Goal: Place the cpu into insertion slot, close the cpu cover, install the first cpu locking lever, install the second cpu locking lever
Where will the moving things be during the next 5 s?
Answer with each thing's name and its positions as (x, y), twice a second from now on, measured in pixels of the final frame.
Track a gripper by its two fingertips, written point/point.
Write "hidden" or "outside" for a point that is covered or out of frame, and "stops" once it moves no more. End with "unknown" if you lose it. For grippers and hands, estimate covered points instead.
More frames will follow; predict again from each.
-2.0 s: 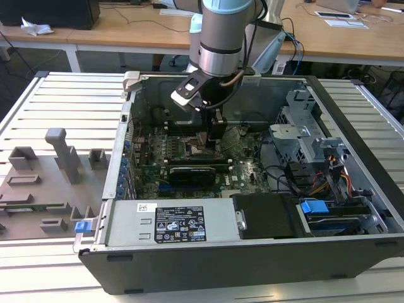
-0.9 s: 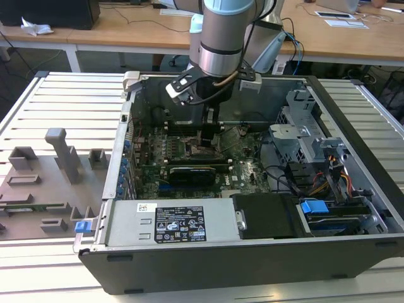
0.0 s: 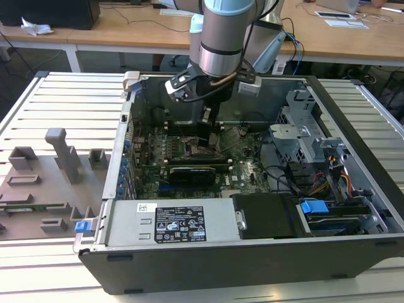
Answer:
gripper: (204, 145)/(208, 134) (203, 145)/(208, 134) (204, 145)/(208, 134) (206, 146)/(207, 134) (207, 146)/(206, 134) (209, 147)/(206, 135) (210, 147)/(205, 135) (205, 148)/(201, 136) (202, 150)/(199, 137) (201, 151)/(199, 139) (201, 153)/(199, 141)

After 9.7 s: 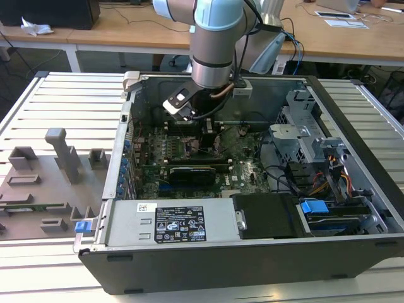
gripper: (203, 153)/(200, 141) (203, 153)/(201, 141) (203, 153)/(200, 141) (202, 153)/(200, 141) (203, 153)/(200, 141) (203, 153)/(200, 139) (203, 148)/(200, 135) (203, 142)/(201, 136) (203, 134)/(202, 134) (203, 130)/(203, 130) (203, 127)/(203, 127)

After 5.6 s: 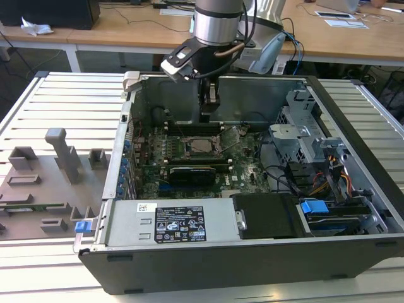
gripper: (204, 122)/(203, 122) (204, 120)/(204, 120) (204, 120)/(204, 120) (204, 120)/(204, 120) (204, 120)/(204, 120) (212, 120)/(212, 120) (229, 120)/(229, 120) (240, 120)/(240, 120) (249, 120)/(248, 120) (253, 120)/(253, 120) (255, 120)/(254, 120)

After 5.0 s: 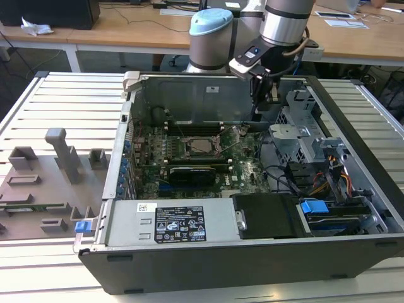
gripper: (255, 120)/(254, 120) (254, 123)/(254, 123) (253, 124)/(253, 124) (253, 126)/(253, 126) (253, 127)/(253, 127) (252, 128)/(252, 128) (252, 129)/(252, 129) (252, 130)/(252, 130) (252, 131)/(252, 131) (251, 132)/(251, 132) (249, 134)/(249, 133)

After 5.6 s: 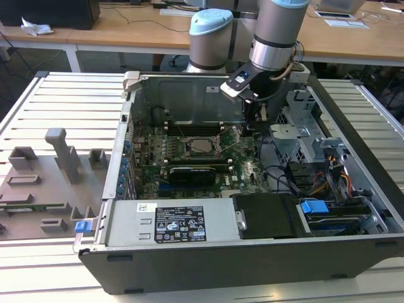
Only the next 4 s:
metal CPU socket cover: (229, 139) (229, 139) (227, 138) (226, 137) (225, 137) (223, 136) stops
gripper: (247, 135)/(247, 135) (244, 136)/(244, 135) (241, 136)/(241, 135) (239, 136)/(238, 135) (236, 136)/(236, 135) (234, 136)/(234, 136) (231, 136)/(231, 136) (230, 136)/(230, 136) (228, 136)/(227, 136)

